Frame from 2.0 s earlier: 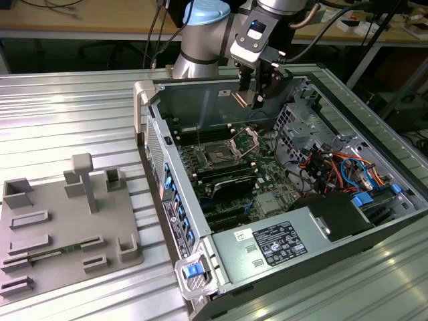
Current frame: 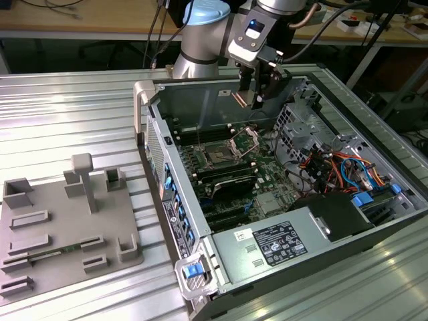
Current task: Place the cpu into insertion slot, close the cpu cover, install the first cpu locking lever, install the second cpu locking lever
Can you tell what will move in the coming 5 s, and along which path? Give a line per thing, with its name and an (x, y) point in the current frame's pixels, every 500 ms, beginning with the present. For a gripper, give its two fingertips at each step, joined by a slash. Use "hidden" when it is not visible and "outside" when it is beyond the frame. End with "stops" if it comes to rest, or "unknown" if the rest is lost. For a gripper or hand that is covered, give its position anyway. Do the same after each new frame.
silver CPU chip: (245, 98) (245, 99) (245, 99) (245, 99) (244, 99) (243, 100) (240, 102) (238, 104) stops
gripper: (256, 105)/(245, 90) (255, 105)/(244, 90) (255, 105)/(244, 90) (255, 105)/(244, 90) (255, 105)/(244, 90) (252, 107)/(241, 92) (248, 110)/(238, 95) stops

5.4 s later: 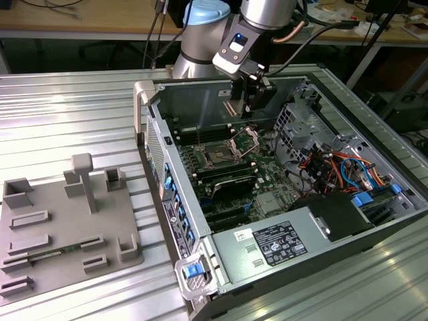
silver CPU chip: (237, 108) (237, 109) (236, 110) (235, 111) (235, 113) (234, 114) (232, 117) (231, 120) (229, 124) stops
gripper: (246, 115)/(236, 99) (246, 115)/(236, 100) (246, 116)/(236, 100) (246, 116)/(236, 100) (245, 117)/(235, 102) (243, 121)/(233, 106) (241, 124)/(232, 109) (238, 128)/(230, 113) stops

